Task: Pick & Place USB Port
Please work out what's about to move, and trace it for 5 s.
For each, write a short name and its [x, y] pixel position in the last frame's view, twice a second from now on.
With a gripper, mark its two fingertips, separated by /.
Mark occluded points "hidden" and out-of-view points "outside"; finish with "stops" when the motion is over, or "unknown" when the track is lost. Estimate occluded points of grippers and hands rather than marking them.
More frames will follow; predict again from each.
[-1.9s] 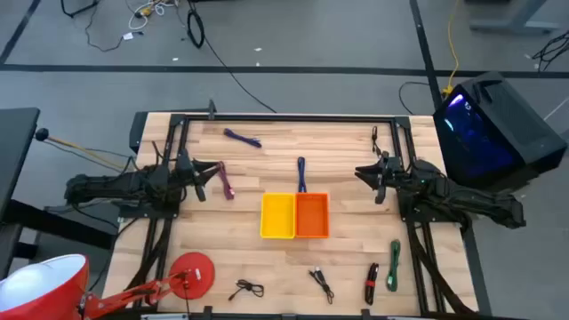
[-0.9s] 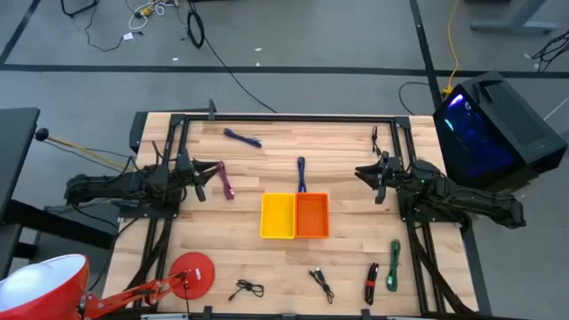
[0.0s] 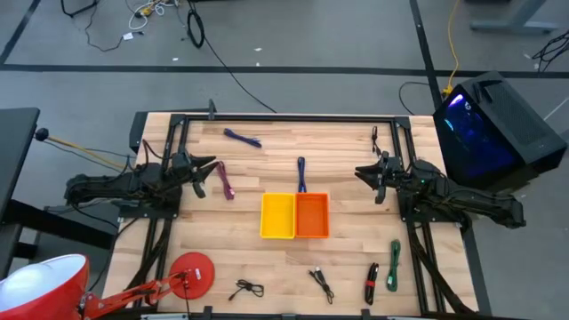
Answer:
robot's left gripper: [217, 158]/[219, 162] [216, 156]/[218, 161] [212, 150]/[215, 155] stops
robot's right gripper: [355, 173]/[356, 169] [361, 159]/[362, 155] [383, 131]/[385, 130] [394, 100]/[400, 96] [363, 97]/[368, 92] [383, 132]/[389, 127] [365, 146]/[376, 139] [368, 153]/[380, 146] [368, 158]/[379, 152] [367, 152]/[367, 152] [365, 152]/[372, 147]

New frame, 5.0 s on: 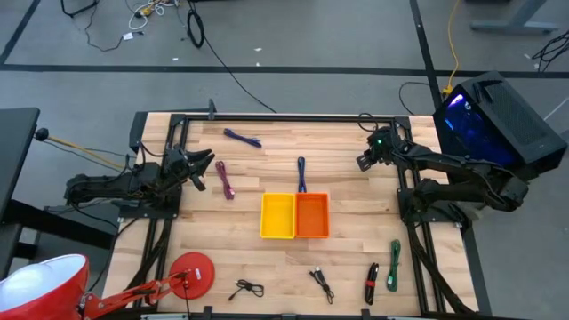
black USB cable: [376, 142] [375, 141] [373, 140] [362, 134] [326, 123] [296, 142] [274, 165] [275, 176] [274, 174] [271, 175] [269, 178]
robot's left gripper: [212, 151]/[215, 155] [212, 151]/[215, 155] [212, 151]/[215, 155] [212, 150]/[215, 154] [215, 155]/[217, 159] [228, 164]/[229, 169] [260, 172]/[260, 178] [269, 172]/[269, 179] [269, 170]/[269, 180] [268, 167]/[267, 179] [279, 173]/[279, 178]
robot's right gripper: [365, 152]/[372, 147] [366, 153]/[377, 148] [372, 151]/[373, 150] [364, 146]/[365, 146] [333, 131]/[334, 130] [306, 155]/[306, 154] [287, 175]/[287, 174] [286, 185]/[286, 184] [285, 183]/[285, 182] [284, 183]/[284, 183] [281, 184]/[281, 184]

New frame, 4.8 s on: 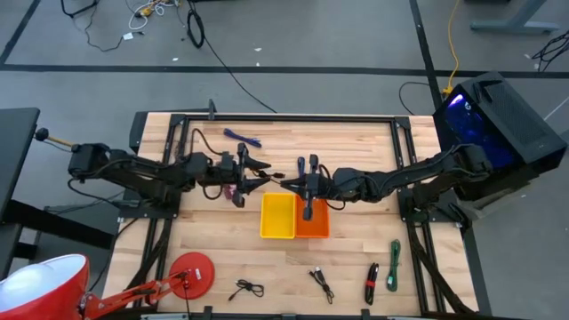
black USB cable: [269, 176] [268, 181] [266, 187] [266, 203] [272, 218] [277, 220] stops
robot's left gripper: [272, 166]/[271, 179] [278, 173]/[278, 174] [273, 167]/[273, 167] [272, 203]/[272, 204] [282, 216]/[283, 217] [286, 219]/[286, 219] [286, 208]/[287, 214] [266, 173]/[268, 180] [225, 173]/[223, 180] [229, 181]/[224, 186] [230, 187]/[224, 192]
robot's right gripper: [281, 185]/[281, 184] [281, 182]/[281, 181] [292, 173]/[294, 166] [314, 147]/[319, 140] [310, 147]/[315, 139] [311, 148]/[315, 141] [311, 149]/[316, 142] [312, 150]/[317, 143] [313, 147]/[317, 140] [310, 149]/[314, 142] [309, 151]/[313, 144]

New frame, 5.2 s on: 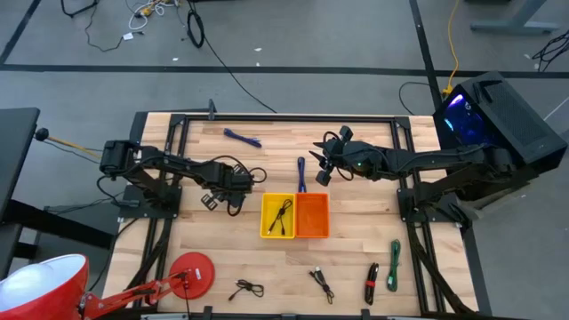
maroon USB cable: hidden hidden hidden [252, 146] [267, 151] [279, 157] [283, 152] [285, 154] [286, 156] [289, 153] [302, 168]
robot's left gripper: [233, 187]/[227, 192] [233, 191]/[232, 193] [240, 174]/[240, 174] [255, 147]/[255, 147] [271, 153]/[271, 153] [284, 158]/[284, 158] [285, 152]/[285, 153] [285, 153]/[285, 153] [286, 157]/[286, 157] [286, 154]/[286, 159] [277, 141]/[278, 147]
robot's right gripper: [309, 151]/[313, 144] [310, 152]/[313, 145] [310, 151]/[314, 144] [309, 148]/[313, 140] [293, 155]/[296, 147] [287, 160]/[289, 148] [288, 162]/[290, 150] [287, 162]/[289, 150] [287, 159]/[288, 154] [289, 156]/[289, 156] [308, 169]/[308, 169]

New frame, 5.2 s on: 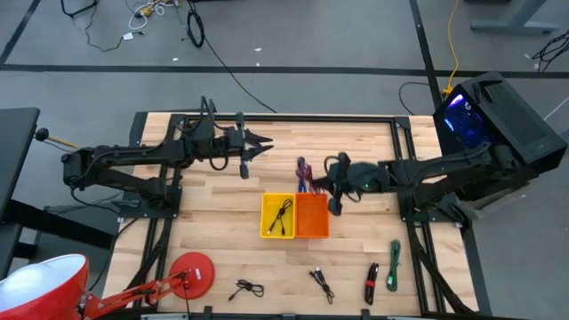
maroon USB cable: [309, 179] [314, 206] [313, 209] [313, 212] [312, 213] stops
robot's left gripper: [273, 141]/[273, 147] [271, 144]/[271, 149] [270, 146]/[271, 151] [270, 146]/[271, 151] [270, 146]/[271, 151] [270, 145]/[270, 150] [252, 132]/[253, 136] [247, 122]/[248, 126] [248, 136]/[248, 140] stops
robot's right gripper: [314, 184]/[314, 184] [316, 212]/[316, 212] [315, 215]/[315, 215] [314, 218]/[314, 218] [313, 220]/[315, 218] [313, 214]/[316, 210] [309, 192]/[312, 186] [307, 186]/[309, 180] stops

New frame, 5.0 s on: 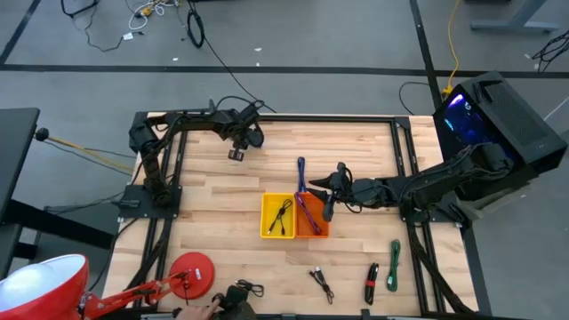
dark purple USB cable: hidden hidden hidden [256, 123] [259, 134] [285, 164] [297, 174] [302, 173] stops
robot's left gripper: [247, 140]/[246, 144] [249, 141]/[249, 145] [250, 141]/[250, 141] [259, 124]/[259, 124] [260, 131]/[260, 131] [286, 167]/[286, 167] [300, 173]/[300, 173] [303, 172]/[303, 172] [304, 176]/[304, 176] [304, 175]/[304, 175] [302, 171]/[302, 173]
robot's right gripper: [306, 189]/[309, 183] [306, 191]/[308, 184] [306, 191]/[308, 184] [308, 183]/[311, 176] [307, 176]/[310, 170] [303, 177]/[305, 170] [304, 177]/[306, 170] [302, 181]/[303, 174] [303, 179]/[303, 171] [303, 175]/[303, 175] [303, 179]/[303, 179]

